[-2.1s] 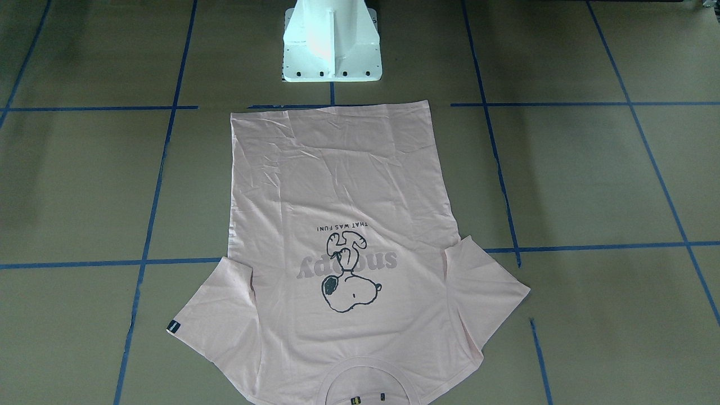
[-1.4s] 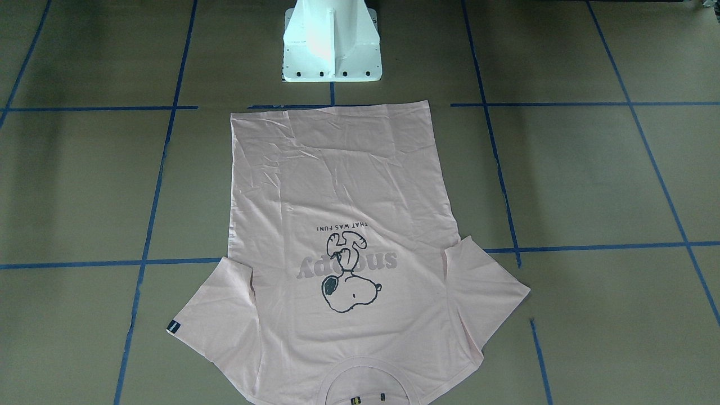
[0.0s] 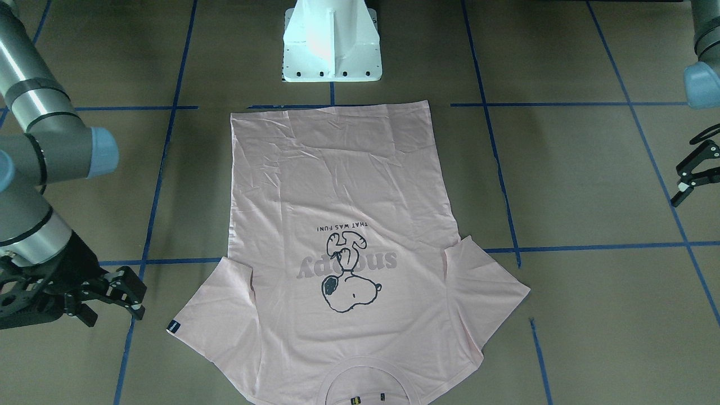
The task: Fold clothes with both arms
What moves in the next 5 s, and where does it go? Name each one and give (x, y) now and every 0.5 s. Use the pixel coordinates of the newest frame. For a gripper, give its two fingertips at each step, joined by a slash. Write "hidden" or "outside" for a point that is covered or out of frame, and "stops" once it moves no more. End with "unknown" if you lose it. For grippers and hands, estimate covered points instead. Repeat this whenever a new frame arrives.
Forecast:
robot's left gripper: outside/(676, 206) outside/(674, 205) outside/(673, 205) outside/(673, 205) outside/(673, 205) outside/(673, 205) outside/(673, 205) outside/(673, 205) outside/(673, 205) outside/(674, 206) (715, 235)/(660, 207)
robot's right gripper: (138, 315)/(92, 322) (182, 329)/(149, 331) (188, 328)/(159, 330) (185, 328)/(158, 329) (182, 329)/(162, 330) (185, 329)/(164, 330) (178, 329)/(173, 329) (189, 329)/(188, 329) (239, 317)/(237, 317) (282, 307)/(279, 306) (302, 308)/(266, 306)

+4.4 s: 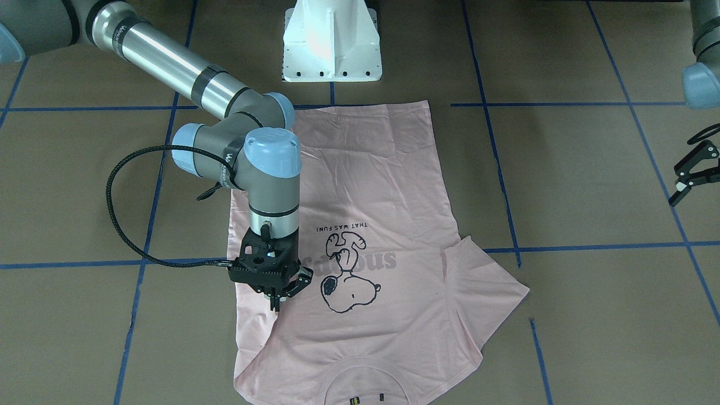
robot's left gripper: outside/(673, 206) outside/(669, 206) (663, 243)/(614, 222) (596, 267)/(560, 260) (547, 292)/(518, 291) (539, 296)/(512, 295) (530, 295)/(512, 294) (512, 291)/(511, 291) (468, 280)/(467, 280) (420, 285)/(419, 285) (423, 274)/(402, 275)
robot's right gripper: (277, 309)/(275, 308) (298, 307)/(273, 305) (269, 315)/(216, 318) (149, 317)/(94, 332) (111, 312)/(57, 330) (110, 313)/(55, 330) (109, 313)/(55, 330) (108, 312)/(54, 329) (108, 312)/(54, 329) (111, 312)/(57, 328) (138, 302)/(86, 316)

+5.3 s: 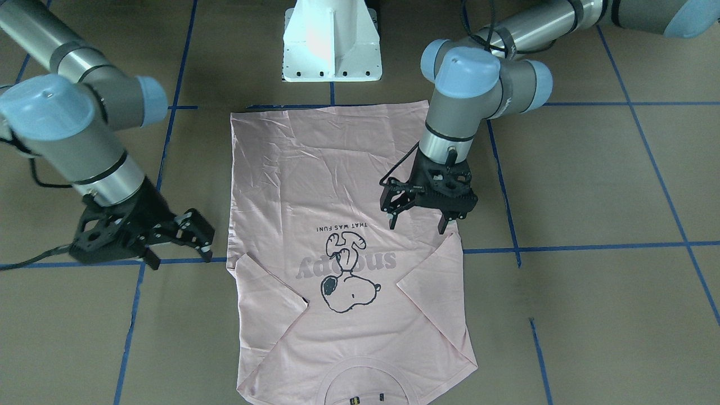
robot's left gripper: (436, 233)/(394, 229) (433, 163)/(393, 154) (424, 122)/(390, 118) (437, 114)/(408, 112) (427, 106)/(409, 106) (426, 105)/(411, 105) (421, 106)/(419, 106) (420, 106)/(420, 106) stops
robot's right gripper: (207, 260)/(159, 268) (268, 153)/(227, 156) (272, 111)/(237, 113) (274, 106)/(240, 108) (274, 105)/(240, 108) (275, 105)/(241, 108) (275, 105)/(240, 108) (263, 110)/(234, 111) (252, 114)/(230, 113) (247, 121)/(227, 120) (247, 121)/(228, 120)

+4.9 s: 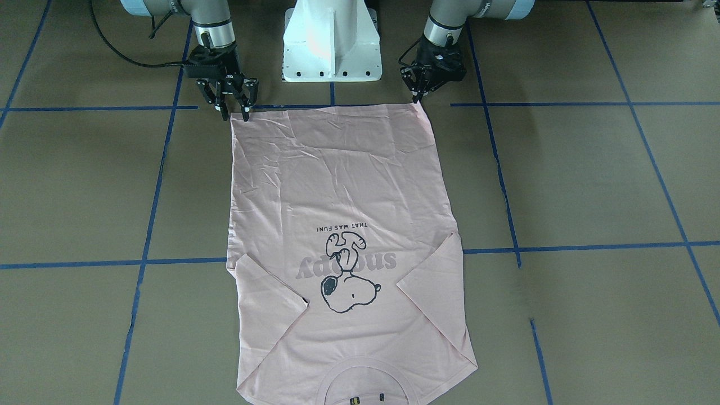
pink Snoopy T-shirt: (345, 262) (345, 262) (345, 260) (341, 233) (336, 205) (332, 181) (336, 202) (338, 231) (341, 239) (343, 245) (344, 246)
robot's left gripper: (416, 104)/(415, 104) (416, 103)/(415, 103) (415, 103)/(415, 103) (414, 99)/(413, 99) (411, 53)/(411, 53) (410, 11)/(410, 11) (424, 64)/(423, 64) (432, 135)/(432, 135) (454, 195)/(453, 195) (485, 278)/(476, 278) (514, 285)/(471, 281)
robot's right gripper: (247, 121)/(228, 120) (245, 122)/(228, 121) (238, 123)/(235, 123) (237, 121)/(237, 121) (227, 83)/(227, 83) (215, 28)/(214, 28) (237, 74)/(236, 74) (235, 153)/(234, 153) (237, 226)/(236, 226) (231, 314)/(222, 312) (230, 326)/(185, 323)

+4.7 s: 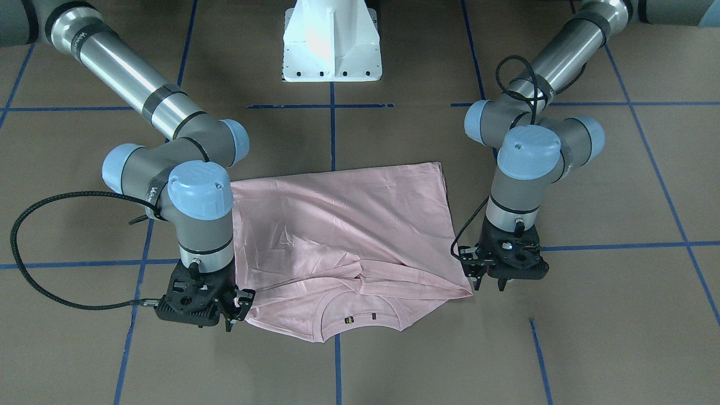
pink Snoopy T-shirt: (344, 246) (344, 246) (344, 246) (344, 246) (344, 246) (344, 246) (346, 247) (353, 252) (360, 256) (377, 267) (403, 284)
robot's left gripper: (496, 288)/(478, 287) (516, 273)/(470, 267) (491, 202)/(451, 195) (451, 168)/(422, 165) (450, 170)/(425, 168) (446, 171)/(427, 170) (443, 171)/(427, 170) (432, 168)/(431, 168) (446, 177)/(446, 177) (499, 244)/(499, 244) (551, 330)/(551, 330)
robot's right gripper: (229, 326)/(207, 323) (226, 317)/(178, 315) (220, 298)/(172, 299) stops

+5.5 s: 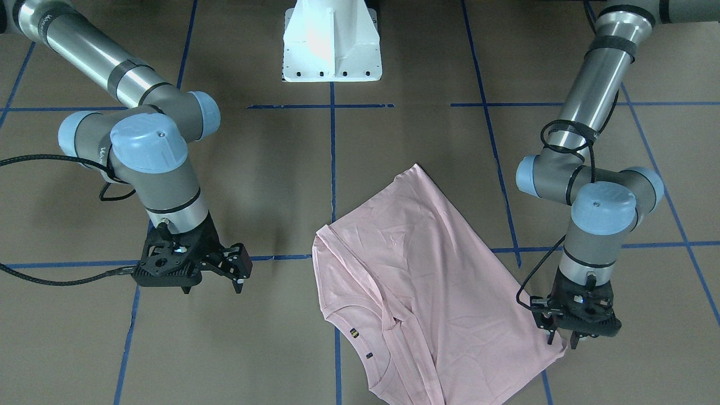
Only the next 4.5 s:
pink Snoopy T-shirt: (429, 300) (429, 300) (429, 300) (429, 300) (429, 300) (429, 300) (414, 292) (395, 279) (366, 246) (343, 222)
robot's left gripper: (570, 346)/(551, 342) (572, 339)/(522, 326) (567, 336)/(517, 323) (567, 335)/(517, 322) (568, 334)/(519, 321) (568, 334)/(519, 321) (568, 334)/(519, 321) (565, 334)/(515, 321) (539, 316)/(492, 302) (475, 239)/(434, 228)
robot's right gripper: (241, 289)/(193, 290) (310, 268)/(276, 265) (334, 263)/(309, 260) (334, 259)/(312, 256) (330, 257)/(309, 254) (326, 255)/(314, 254) (318, 251)/(317, 251) (298, 207)/(298, 207) (283, 147)/(283, 147) (279, 125)/(279, 125)

